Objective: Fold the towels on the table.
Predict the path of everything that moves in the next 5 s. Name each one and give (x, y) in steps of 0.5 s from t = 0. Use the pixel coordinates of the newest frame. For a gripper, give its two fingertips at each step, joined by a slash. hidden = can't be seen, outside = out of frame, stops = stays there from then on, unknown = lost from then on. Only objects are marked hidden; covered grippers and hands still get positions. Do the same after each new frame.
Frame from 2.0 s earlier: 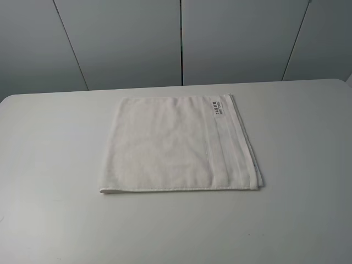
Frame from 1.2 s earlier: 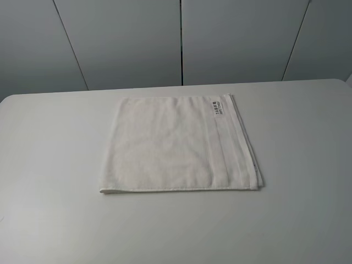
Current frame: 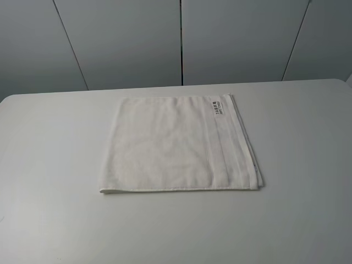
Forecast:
left gripper: outside outside outside outside (4, 124)/(0, 104) (45, 150)/(41, 123) (80, 178)/(79, 144) (96, 190)/(99, 157) (104, 189)/(108, 158) (103, 192)/(108, 161) (102, 195)/(109, 163)
right gripper: outside outside outside outside (281, 107)/(278, 102) (267, 135)/(264, 131) (254, 166)/(251, 163) (250, 184)/(247, 182) (249, 187)/(247, 180) (248, 194)/(246, 176) (247, 200)/(245, 172)

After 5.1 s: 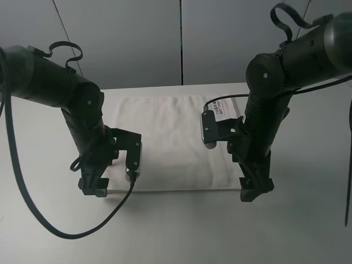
white towel: (179, 144) (179, 144) (179, 145) (179, 145) (178, 146) (178, 147) (177, 150) (179, 153) (180, 147) (183, 154) (185, 145)
left gripper: (102, 196)/(109, 164) (103, 197)/(109, 165) (103, 198)/(110, 166) (104, 197)/(110, 168) (106, 187)/(109, 172) (107, 180)/(109, 177) (108, 184)/(109, 180) (107, 183)/(109, 179) (111, 167)/(112, 162) (110, 172)/(111, 168) (112, 153)/(113, 150)
right gripper: (246, 201)/(245, 172) (246, 196)/(245, 176) (246, 191)/(244, 180) (245, 187)/(244, 183) (244, 185)/(243, 181) (242, 183)/(241, 180) (240, 186)/(238, 183) (247, 190)/(245, 186) (249, 168)/(247, 164) (255, 182)/(253, 179) (252, 163)/(249, 159)

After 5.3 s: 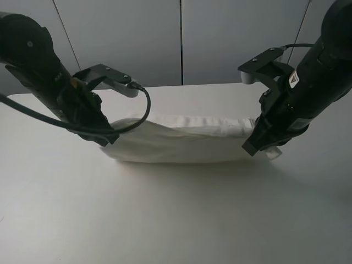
white towel: (186, 140) (185, 133) (181, 133) (180, 137) stops
left gripper: (113, 143)/(114, 140) (115, 127)/(116, 123) (114, 117)/(115, 114) (114, 120)/(113, 114) (114, 120)/(108, 114) (111, 117)/(91, 113) (109, 119)/(78, 115) (113, 126)/(85, 121) (114, 132)/(87, 126) (114, 134)/(88, 128) (114, 136)/(89, 130)
right gripper: (250, 152)/(247, 148) (241, 130)/(238, 126) (231, 136)/(228, 132) (236, 131)/(229, 126) (239, 127)/(231, 121) (240, 122)/(248, 114) (241, 111)/(283, 106) (240, 122)/(285, 118) (234, 132)/(277, 128) (226, 136)/(267, 131) (221, 139)/(259, 134)

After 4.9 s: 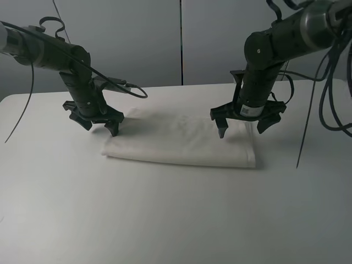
white towel: (180, 139) (180, 139) (180, 139) (180, 139) (178, 139) (177, 139) (170, 138) (157, 134) (149, 132) (146, 131) (144, 132)
left gripper: (114, 136)/(89, 130) (114, 136)/(89, 130) (114, 136)/(89, 130) (114, 136)/(89, 130) (115, 137)/(90, 130) (115, 137)/(90, 130) (115, 138)/(89, 131) (114, 138)/(88, 131) (114, 138)/(88, 131) (113, 138)/(88, 131) (107, 134)/(81, 125)
right gripper: (221, 138)/(260, 133) (220, 141)/(258, 137) (219, 144)/(256, 140) (218, 145)/(255, 142) (224, 144)/(235, 140) (226, 142)/(232, 138) (208, 129)/(214, 126) (180, 109)/(185, 107) (160, 101)/(165, 100) (144, 99)/(149, 99) (140, 101)/(145, 100)

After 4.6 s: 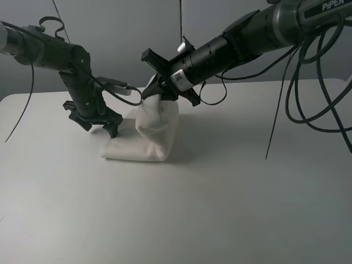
white towel: (145, 131) (143, 132) (142, 133) (141, 134) (141, 137) stops
left gripper: (113, 138)/(88, 131) (106, 133)/(80, 124) (99, 123)/(72, 111) (90, 97)/(61, 84) (81, 81)/(50, 67) (79, 65)/(46, 54) (43, 27)/(10, 9) outside outside outside outside
right gripper: (142, 99)/(147, 98) (140, 101)/(145, 101) (138, 103)/(143, 102) (131, 96)/(145, 104) (118, 82)/(149, 105) (127, 84)/(162, 94) (192, 55)/(218, 50) outside outside outside outside

